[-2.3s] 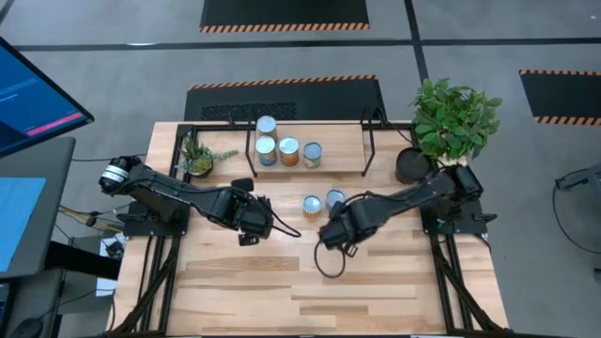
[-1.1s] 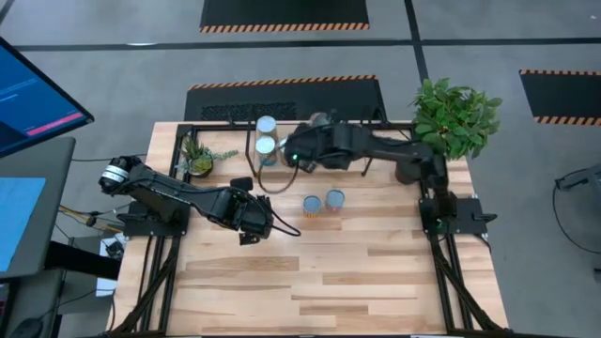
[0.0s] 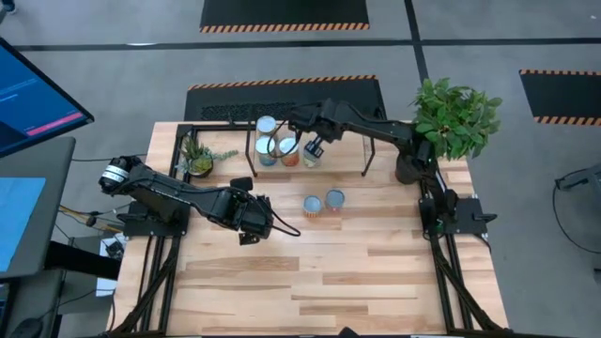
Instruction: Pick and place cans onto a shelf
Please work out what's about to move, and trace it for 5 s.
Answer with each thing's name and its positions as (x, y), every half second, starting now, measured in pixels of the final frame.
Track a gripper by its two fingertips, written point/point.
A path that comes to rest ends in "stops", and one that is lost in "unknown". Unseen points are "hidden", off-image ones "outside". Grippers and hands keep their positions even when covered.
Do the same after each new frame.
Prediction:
small orange can: hidden (345, 132) (346, 133) (346, 134) (345, 136) (343, 140) (341, 146) stops
robot's right gripper: (331, 132)/(331, 132) (334, 135)/(334, 135) (337, 139)/(337, 139) (340, 141)/(340, 141) (339, 141)/(339, 141) (335, 143)/(339, 140) (333, 144)/(337, 141) (327, 138)/(331, 135) (331, 175)/(334, 171) (356, 245)/(359, 241) (360, 253)/(360, 252)

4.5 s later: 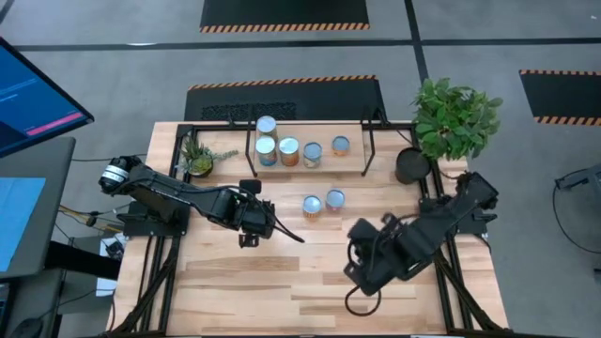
robot's left gripper: (262, 211)/(262, 211) (266, 212)/(266, 212) (272, 209)/(272, 209) (309, 195)/(309, 195) (337, 170)/(337, 170) (345, 164)/(345, 164) (342, 157)/(342, 157) (347, 145)/(347, 145) (339, 145)/(339, 145) (322, 174)/(322, 174) (315, 167)/(315, 167)
robot's right gripper: (356, 245)/(359, 241) (360, 253)/(360, 252) (325, 224)/(326, 224) (339, 242)/(340, 241) (345, 252)/(346, 251) (347, 255)/(348, 254) stops

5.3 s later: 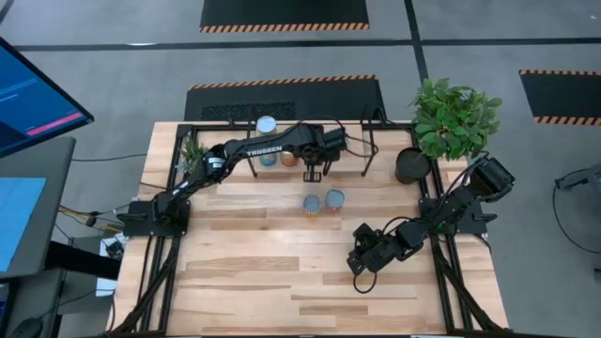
robot's left gripper: (315, 157)/(315, 157) (310, 141)/(310, 141) (312, 143)/(312, 143) (324, 174)/(324, 174) (301, 208)/(301, 209) (310, 208)/(308, 216) (309, 205)/(307, 217) (316, 207)/(316, 208) (321, 195)/(321, 195) (320, 164)/(320, 164) (320, 163)/(320, 163)

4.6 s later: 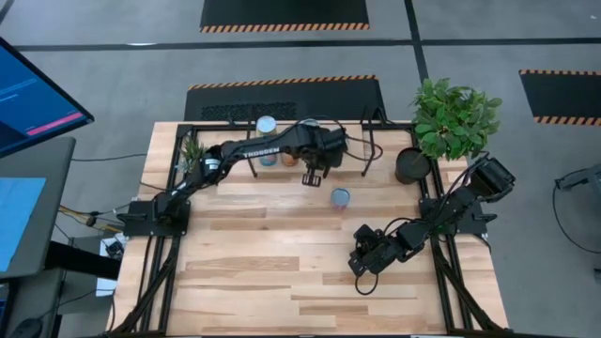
robot's left gripper: (320, 163)/(320, 163) (321, 163)/(321, 163) (322, 156)/(321, 160) (323, 174)/(322, 180) (321, 171)/(319, 178) (323, 163)/(321, 170) (326, 151)/(325, 157) (327, 145)/(326, 151) (328, 139)/(327, 146) (341, 158)/(338, 163) (342, 158)/(342, 158)

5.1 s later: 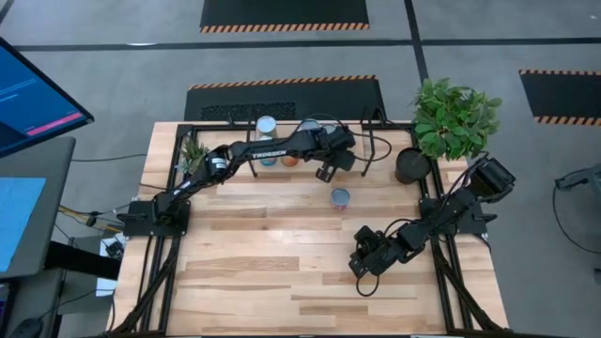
robot's left gripper: (343, 157)/(343, 157) (339, 149)/(339, 150) (339, 149)/(339, 149) (339, 156)/(339, 156) (340, 151)/(340, 151) (345, 148)/(345, 148) (346, 147)/(346, 147) (332, 179)/(332, 179) (333, 191)/(330, 199) (338, 200)/(331, 213) (335, 203)/(334, 205)
robot's right gripper: (351, 258)/(352, 257) (351, 258)/(352, 257) (351, 258)/(352, 257) (351, 259)/(352, 258) (351, 259)/(352, 258) (351, 259)/(352, 258) (351, 259)/(352, 258) (351, 259)/(352, 258) (354, 266)/(355, 265) (359, 274)/(360, 273) (362, 278)/(363, 277)

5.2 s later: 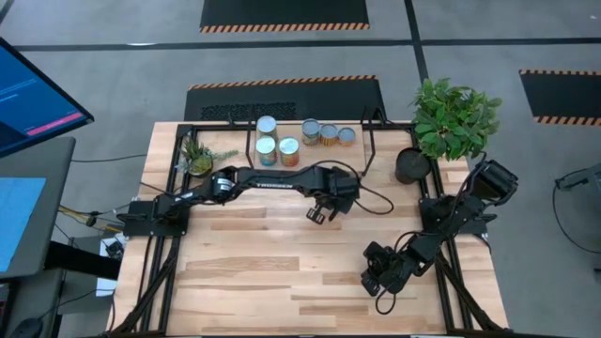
robot's left gripper: (331, 198)/(331, 198) (331, 159)/(331, 159) (328, 159)/(328, 159) (327, 154)/(326, 157) (333, 150)/(332, 155) (334, 144)/(333, 146) (333, 145)/(333, 146) (332, 148)/(332, 149) (331, 150)/(331, 151) stops

